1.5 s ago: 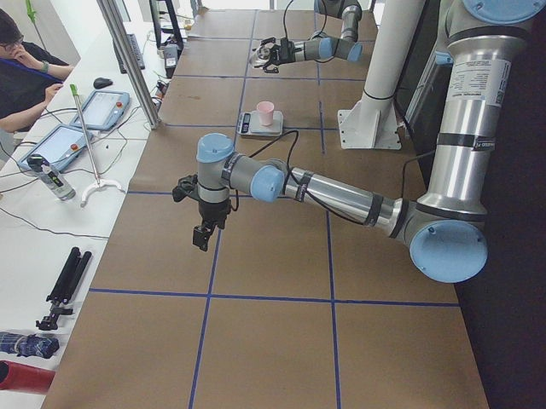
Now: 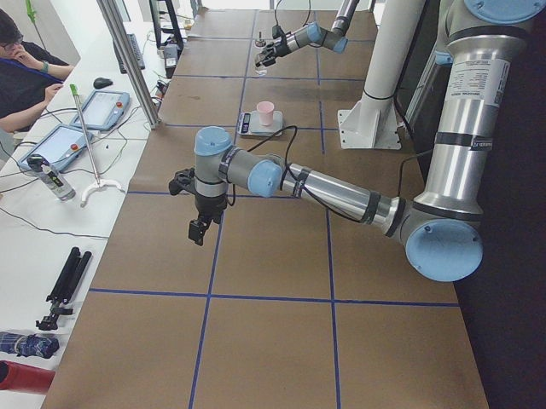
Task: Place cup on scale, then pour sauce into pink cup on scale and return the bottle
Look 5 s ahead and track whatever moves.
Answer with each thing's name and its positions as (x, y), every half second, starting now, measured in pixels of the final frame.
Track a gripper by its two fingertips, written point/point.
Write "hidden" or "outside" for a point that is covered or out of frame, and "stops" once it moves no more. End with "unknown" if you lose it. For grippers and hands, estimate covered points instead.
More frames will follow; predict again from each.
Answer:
clear glass sauce bottle: (261, 56) (262, 58) (263, 59) (264, 60) (265, 61) (266, 63) stops
robot's right gripper: (258, 66)/(258, 59) (262, 68)/(262, 60) (262, 70)/(262, 62) (263, 70)/(263, 63) (264, 72)/(264, 64) (265, 73)/(265, 64) (265, 73)/(265, 62) (266, 73)/(266, 62) (267, 73)/(267, 62) (272, 70)/(271, 59) (279, 64)/(278, 53)

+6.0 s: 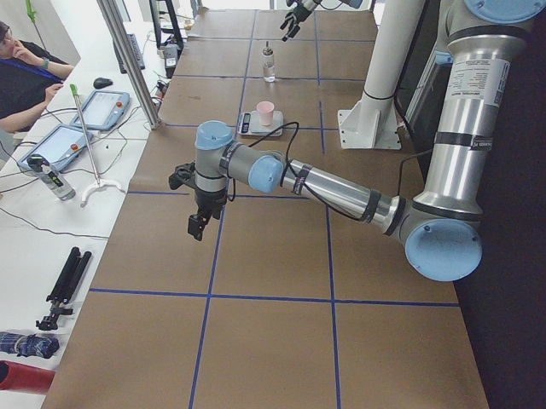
robot's left gripper: (199, 239)/(216, 220) (199, 239)/(216, 220) (199, 239)/(216, 220) (201, 244)/(218, 224) (203, 268)/(221, 246) (208, 286)/(224, 261) (210, 296)/(224, 268) (212, 307)/(224, 277) stops
robot's right gripper: (284, 41)/(282, 30) (273, 29)/(270, 18) (263, 20)/(260, 10) (266, 23)/(264, 13) (269, 17)/(269, 8) (270, 10)/(273, 5) (273, 15)/(276, 11) (277, 9)/(278, 4) stops

